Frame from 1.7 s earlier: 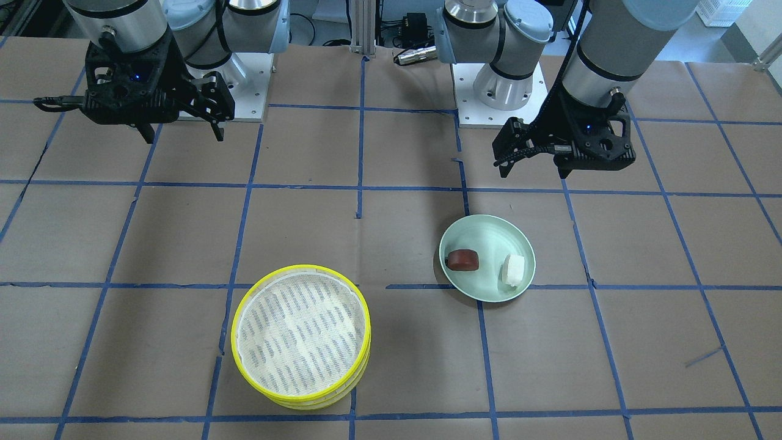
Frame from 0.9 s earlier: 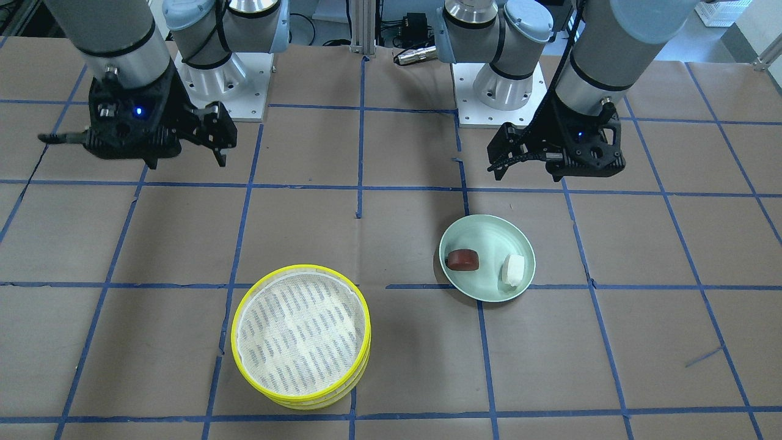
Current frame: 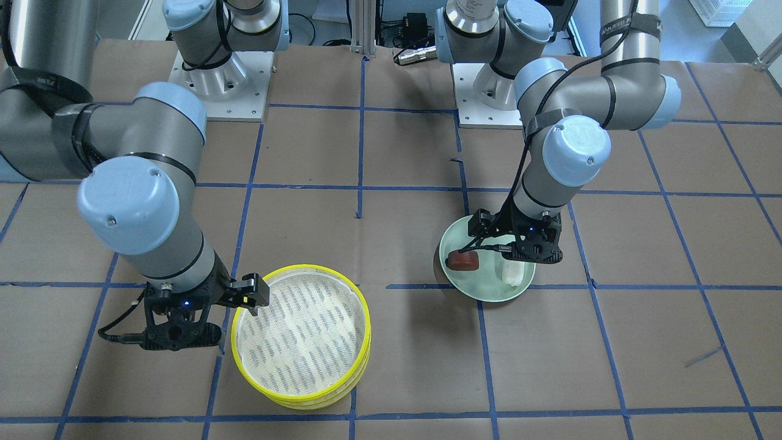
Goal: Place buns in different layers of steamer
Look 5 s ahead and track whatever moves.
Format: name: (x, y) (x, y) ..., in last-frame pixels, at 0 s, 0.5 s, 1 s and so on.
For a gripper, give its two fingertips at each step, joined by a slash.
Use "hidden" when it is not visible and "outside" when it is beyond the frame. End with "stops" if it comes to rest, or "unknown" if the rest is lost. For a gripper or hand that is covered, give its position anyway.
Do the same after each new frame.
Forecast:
yellow-rimmed steamer layer: (301, 332) (301, 332) (301, 326) (292, 318) (232, 313) (146, 320) (116, 331) (116, 333) (115, 334) (118, 334) (129, 334)
white bun: (513, 270) hidden hidden hidden hidden (438, 280) (359, 284) (331, 294) (337, 302) (337, 310) (321, 317)
robot's left gripper: (522, 244)/(479, 240) (533, 266)/(491, 260) (535, 269)/(494, 263) (525, 272)/(505, 269) (519, 276)/(515, 276) (438, 270)/(434, 270) (348, 280)/(345, 280) (329, 290)/(314, 291) (350, 287)/(302, 286) (343, 286)/(294, 288) (362, 294)/(313, 290)
robot's right gripper: (252, 308)/(195, 313) (260, 320)/(210, 324) (246, 324)/(230, 325) (237, 322)/(232, 322) (167, 314)/(162, 314) (71, 323)/(65, 323) (51, 335)/(45, 336) (52, 337)/(46, 338) (49, 337)/(43, 337) (48, 337)/(42, 337) (55, 334)/(49, 334)

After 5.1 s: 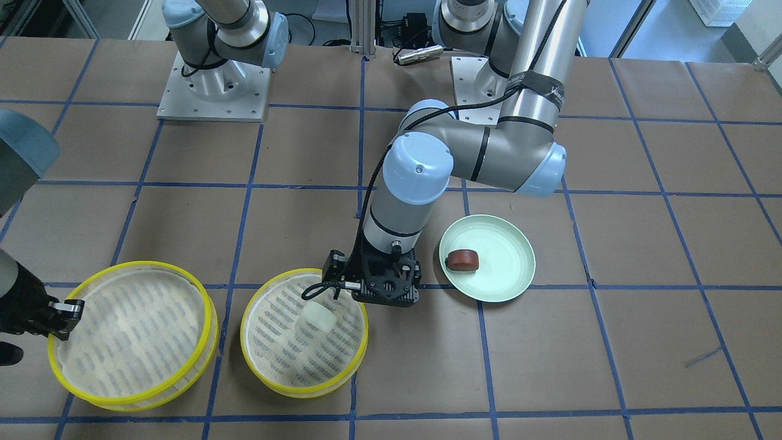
yellow-rimmed steamer layer: (132, 334) (232, 321) (266, 319) (288, 319) (304, 319) (301, 320) stops
brown bun: (462, 259) hidden hidden hidden hidden hidden hidden hidden (431, 258) (377, 274) (322, 290)
robot's left gripper: (388, 299)/(339, 293) (467, 282)/(423, 278) (492, 268)/(450, 267) (492, 266)/(450, 267) (484, 267)/(458, 268) (474, 271)/(470, 271) (487, 265)/(483, 265) (479, 263)/(475, 263) (443, 264)/(439, 264) (375, 270)/(371, 270) (323, 297)/(320, 297)
robot's right gripper: (68, 334)/(62, 334) (170, 311)/(164, 311) (239, 294)/(234, 293) (246, 301)/(241, 300) (244, 308)/(238, 307) (238, 308)/(233, 307) (238, 307)/(233, 306) (243, 307)/(227, 305) (236, 281)/(182, 273) (199, 164)/(134, 157) (203, 166)/(138, 161)

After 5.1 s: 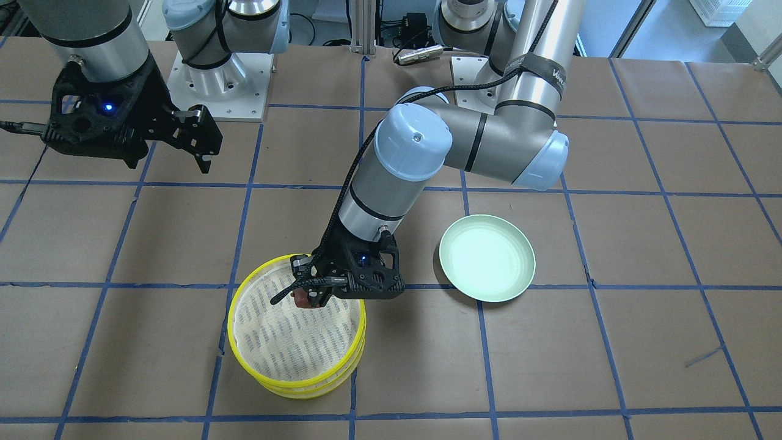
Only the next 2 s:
brown bun: (307, 295) (295, 315) (284, 336) (274, 353) (274, 353)
robot's left gripper: (319, 302)/(315, 302) (339, 305)/(295, 305) (400, 299)/(347, 292) (519, 254)/(465, 247) (552, 197)/(498, 193)

